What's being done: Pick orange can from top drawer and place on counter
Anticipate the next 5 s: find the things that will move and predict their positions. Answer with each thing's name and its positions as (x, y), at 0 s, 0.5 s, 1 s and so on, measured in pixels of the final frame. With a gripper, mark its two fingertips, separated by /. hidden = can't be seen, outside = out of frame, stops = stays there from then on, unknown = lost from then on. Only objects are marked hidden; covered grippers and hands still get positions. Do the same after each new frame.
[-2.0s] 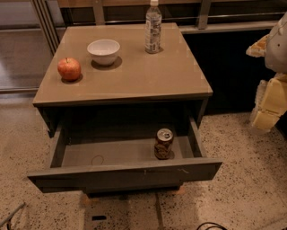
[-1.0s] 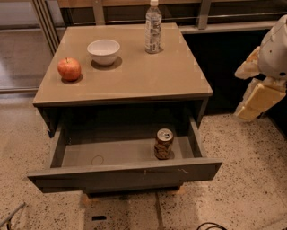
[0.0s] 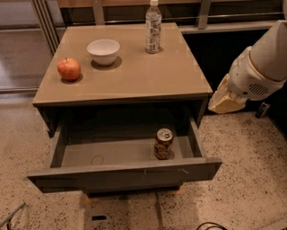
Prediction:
robot gripper with yellow fingers: (209, 108)/(211, 101) (207, 112)/(209, 105) (199, 121)/(200, 116) (190, 125)/(191, 120) (185, 129)/(186, 124) (183, 134)/(184, 129) (179, 139)/(181, 132) (174, 144)/(178, 127) (168, 150)/(174, 123) (163, 154)/(171, 121) (160, 154)/(167, 124)

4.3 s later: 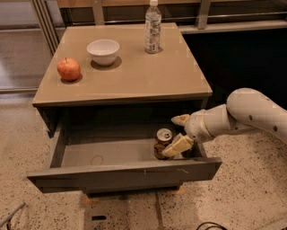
orange soda can: (164, 144) (164, 144) (164, 144) (164, 144) (164, 144) (161, 137) (156, 119) (153, 95) (151, 87) (148, 76) (146, 67)
robot gripper with yellow fingers: (164, 154)/(172, 120) (161, 154)/(168, 123) (158, 154)/(164, 126) (157, 152)/(161, 129) (157, 149)/(161, 131) (154, 142)/(158, 124) (148, 124)/(153, 105) (144, 99)/(150, 78) (142, 91)/(148, 68) (140, 79)/(146, 58) (137, 69)/(143, 51)

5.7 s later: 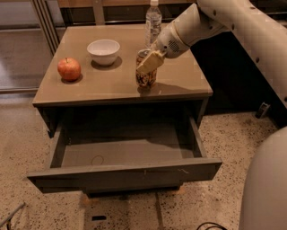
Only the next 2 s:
robot gripper with yellow fingers: (138, 70)/(143, 53) (138, 72)/(144, 56) (138, 73)/(144, 57) (138, 74)/(144, 57) (138, 78)/(145, 55)

